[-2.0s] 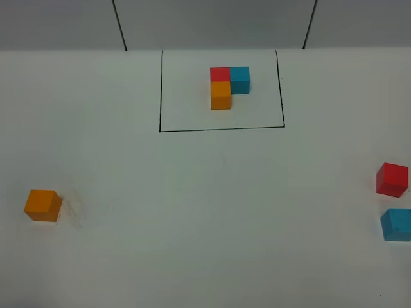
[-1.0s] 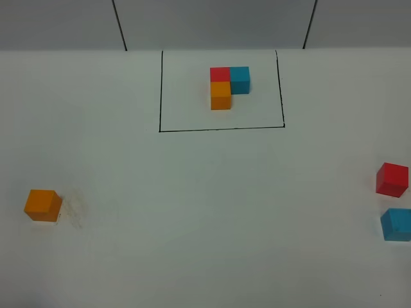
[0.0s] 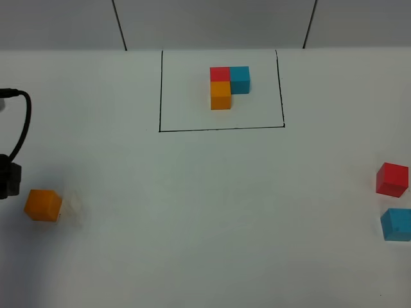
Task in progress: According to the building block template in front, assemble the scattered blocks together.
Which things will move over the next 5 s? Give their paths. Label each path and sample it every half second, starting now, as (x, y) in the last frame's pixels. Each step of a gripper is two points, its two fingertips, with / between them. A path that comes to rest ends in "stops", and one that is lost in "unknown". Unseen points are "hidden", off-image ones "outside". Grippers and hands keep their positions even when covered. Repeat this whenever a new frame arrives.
orange cube: (43, 205) (43, 205) (43, 205) (43, 195) hidden hidden hidden (218, 231) stops
left gripper: (10, 194)/(14, 171) (37, 196)/(44, 171) (51, 206)/(58, 180) (50, 196)/(56, 177) (105, 181)/(118, 167) (165, 195)/(185, 186) (197, 229)/(222, 227) (202, 244)/(232, 244) (180, 192)/(214, 188) (103, 135)/(144, 123) outside

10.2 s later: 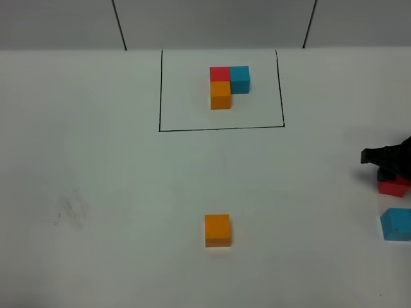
red cube: (394, 180) (340, 160) (286, 141) (254, 159) (230, 176) (215, 192) (215, 204) stops
right gripper: (381, 178)/(408, 182) (327, 158)/(354, 160) (272, 139)/(301, 139) (240, 158)/(269, 158) (216, 176)/(244, 176) (202, 192)/(229, 192) (201, 204)/(228, 204) (202, 207)/(230, 207) (196, 204)/(236, 204) (209, 145)/(255, 144) (352, 62)/(386, 62)

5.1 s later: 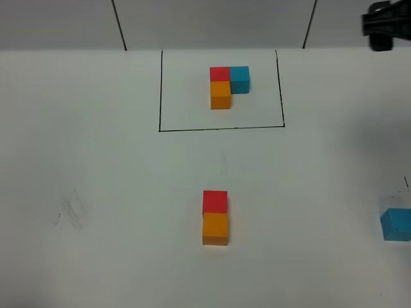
blue cube: (398, 225) (398, 225) (398, 225) (398, 225) (398, 225) (398, 225) (365, 218) (325, 211) (290, 201) (267, 194) (254, 198)
right gripper: (380, 48)/(410, 48) outside outside (400, 189)/(410, 190) (384, 214)/(410, 215) (375, 226)/(410, 226) (348, 225)/(376, 217) (317, 221)/(332, 204) (288, 215)/(293, 191) (265, 207)/(267, 184) (253, 211)/(254, 188)

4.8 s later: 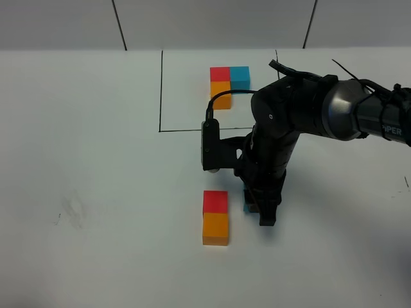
blue cube: (256, 198) (249, 199) (243, 200) (241, 203) (240, 207) (240, 211) stops
right gripper: (255, 210)/(256, 187) (248, 212)/(250, 189) (242, 213)/(244, 190) (241, 220)/(243, 190) (242, 228)/(245, 190) (243, 236)/(246, 190) outside outside outside outside outside

